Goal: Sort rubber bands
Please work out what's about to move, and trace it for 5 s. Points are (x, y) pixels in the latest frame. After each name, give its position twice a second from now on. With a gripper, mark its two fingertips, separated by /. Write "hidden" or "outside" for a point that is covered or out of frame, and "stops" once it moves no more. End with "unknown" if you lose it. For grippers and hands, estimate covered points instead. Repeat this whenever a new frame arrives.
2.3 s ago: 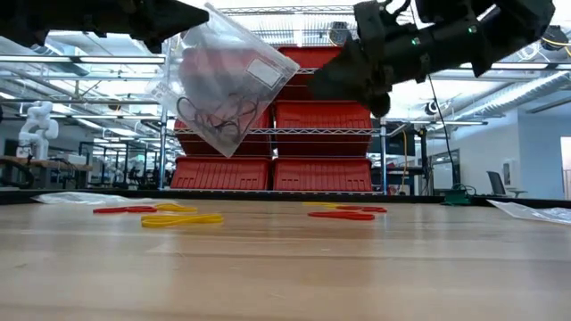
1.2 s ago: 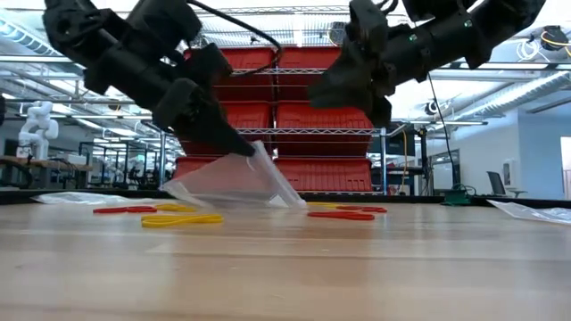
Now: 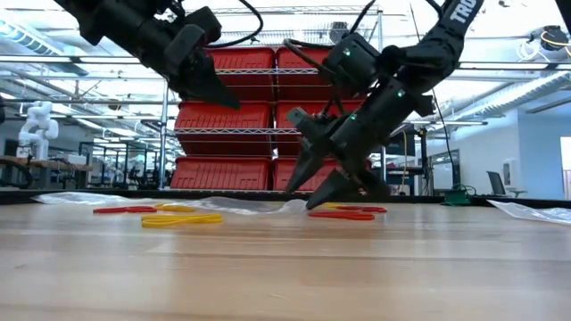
clear zip bag with black rubber bands: (239, 205) (239, 205) (225, 207) (238, 175) (287, 128) (285, 117) (277, 111) (279, 110) (274, 111) (275, 110) (277, 106)
yellow rubber band: (182, 219) (182, 219) (182, 219) (183, 219) (269, 222) stops
robot's left gripper: (239, 105)/(239, 105) (239, 107)/(239, 107) (239, 111)/(240, 111) (242, 106)/(242, 106) (254, 65)/(252, 59) (261, 51)/(254, 36) (264, 46)/(262, 38) (264, 37)/(264, 37) (261, 28)/(258, 20) (265, 44)/(264, 41) (268, 35)/(268, 35)
robot's right gripper: (286, 193)/(305, 207) (291, 193)/(310, 205) (281, 204)/(289, 210) (244, 157)/(244, 157) (281, 61)/(281, 61) (280, 42)/(280, 42) (279, 41)/(279, 41) (279, 40)/(279, 40) (279, 41)/(279, 41) (278, 39)/(278, 39) (279, 20)/(282, 25)

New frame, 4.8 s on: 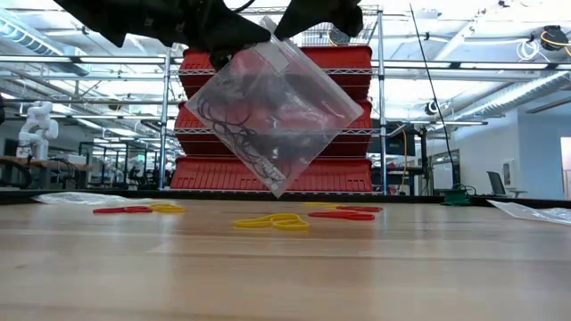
clear zip bag with black rubber bands: (275, 107) (281, 103) (281, 107) (278, 109) (270, 101) (262, 87) (255, 71) (246, 59) (245, 56) stops
robot's left gripper: (268, 36)/(268, 36) (268, 34)/(268, 34) (267, 33)/(267, 33) (267, 32)/(267, 32) (267, 32)/(267, 32) (262, 19)/(262, 19) (251, 2)/(251, 2) outside stops
robot's right gripper: (276, 37)/(277, 38) (276, 8)/(283, 21) (265, 28)/(270, 37) (271, 34)/(272, 35) (280, 38)/(281, 39) (283, 36)/(283, 37) (289, 38)/(290, 39) (294, 42)/(295, 43) (302, 48)/(302, 49) (306, 49)/(306, 50) (312, 51)/(313, 55)

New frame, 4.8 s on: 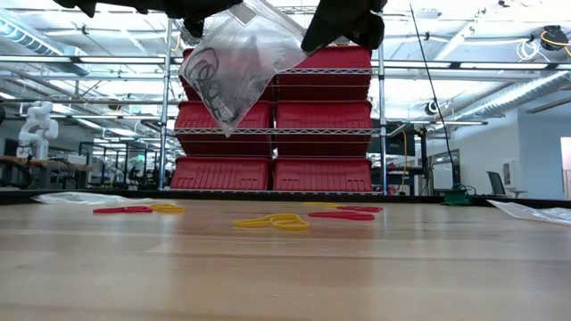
clear zip bag with black rubber bands: (247, 57) (247, 59) (245, 70) (258, 82) (289, 108) (349, 143) (364, 157) (360, 190) (373, 197) (384, 202) (384, 202)
empty clear zip bag: (91, 199) (91, 199) (91, 199) (91, 199) (91, 199) (91, 199) (91, 199) (91, 199) (91, 199) (91, 199) (119, 199)
robot's left gripper: outside (239, 0)/(239, 0) (238, 6)/(238, 6) (238, 7)/(238, 7) (235, 19)/(233, 15) (229, 50)/(228, 46) (222, 63)/(221, 63) (218, 70)/(218, 70) (204, 91)/(204, 91) (165, 151)/(165, 151) (149, 201)/(149, 201)
robot's right gripper: (310, 52)/(310, 53) (311, 19)/(315, 34) (293, 11)/(300, 24) (257, 55)/(261, 61) (303, 91)/(303, 91) (354, 124)/(354, 124) (355, 128)/(355, 128) (370, 188)/(370, 188) (398, 179)/(401, 180) (392, 110)/(397, 113) (385, 100)/(385, 100)

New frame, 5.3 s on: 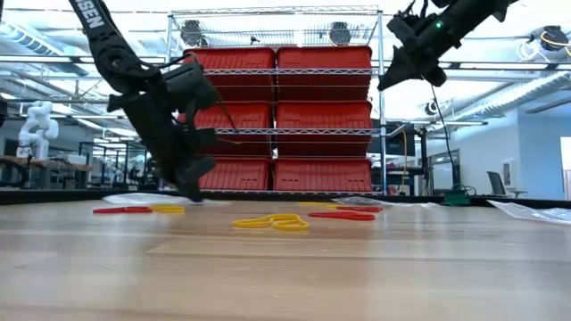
empty clear zip bag: (161, 200) (190, 201) (190, 201) (190, 201) (190, 201) (210, 185) (229, 136) (246, 80) (238, 78) stops
robot's left gripper: (197, 206)/(197, 206) (211, 175)/(211, 175) (183, 101)/(183, 101) (167, 81)/(167, 81) (166, 81)/(166, 81) (168, 77)/(168, 77) (170, 46)/(170, 46) (181, 23)/(178, 17) (200, 27)/(196, 16) (199, 21)/(198, 19) (198, 20)/(198, 19)
robot's right gripper: (375, 89)/(375, 90) (337, 92)/(337, 92) (263, 132)/(265, 129) (208, 194)/(208, 185) (204, 215)/(204, 207) (206, 186)/(206, 186) (239, 83)/(239, 83) (249, 32)/(249, 32) (241, 29)/(241, 29) (240, 28)/(240, 28) (232, 17)/(232, 18)

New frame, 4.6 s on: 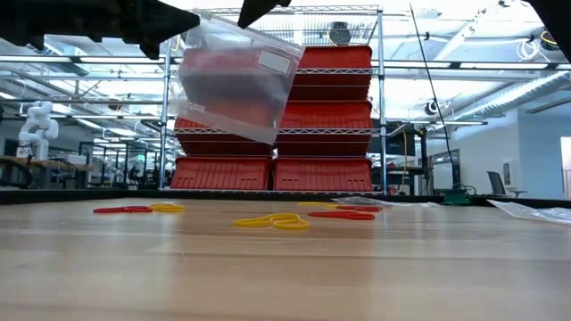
empty clear zip bag: (236, 77) (236, 78) (236, 77) (236, 77) (234, 82) (225, 88) (223, 91) (237, 97) (248, 101) stops
robot's left gripper: (198, 20)/(198, 20) (198, 20)/(198, 20) (198, 19)/(198, 19) (198, 19)/(198, 19) (198, 20)/(198, 20) (198, 21)/(198, 21) (193, 13)/(193, 13) (191, 18)/(190, 15) (210, 40)/(207, 28) (224, 47)/(223, 40) (221, 40)/(221, 40)
robot's right gripper: (238, 25)/(238, 25) (225, 10)/(226, 12) (203, 16)/(208, 22) (197, 21)/(199, 24) (202, 21)/(204, 23) (216, 33)/(216, 33) (241, 52)/(241, 52) (251, 56)/(251, 56) (249, 55)/(249, 55) (249, 53)/(249, 53) (261, 58)/(261, 58)

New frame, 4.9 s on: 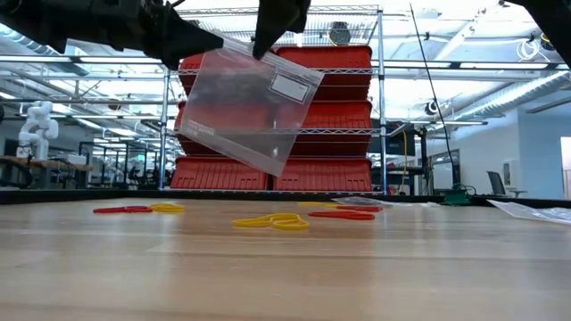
empty clear zip bag: (251, 103) (244, 97) (240, 93) (239, 92) (240, 92) (239, 93) (239, 93) (239, 92) (236, 90) (234, 87) (225, 92)
robot's left gripper: (222, 42)/(222, 42) (216, 35)/(216, 35) (211, 33)/(211, 33) (211, 34)/(211, 34) (211, 34)/(211, 34) (211, 36)/(211, 36) (211, 35)/(211, 35) (211, 35)/(211, 35) (211, 34)/(211, 34) (211, 33)/(211, 33) (209, 29)/(209, 29)
robot's right gripper: (257, 57)/(257, 57) (282, 64)/(282, 64) (304, 68)/(304, 68) (307, 65)/(308, 68) (287, 21)/(287, 22) (252, 40)/(252, 40) (249, 36)/(249, 36) (248, 42)/(248, 42) (233, 52)/(233, 52) (236, 69)/(236, 69) (210, 75)/(210, 75)

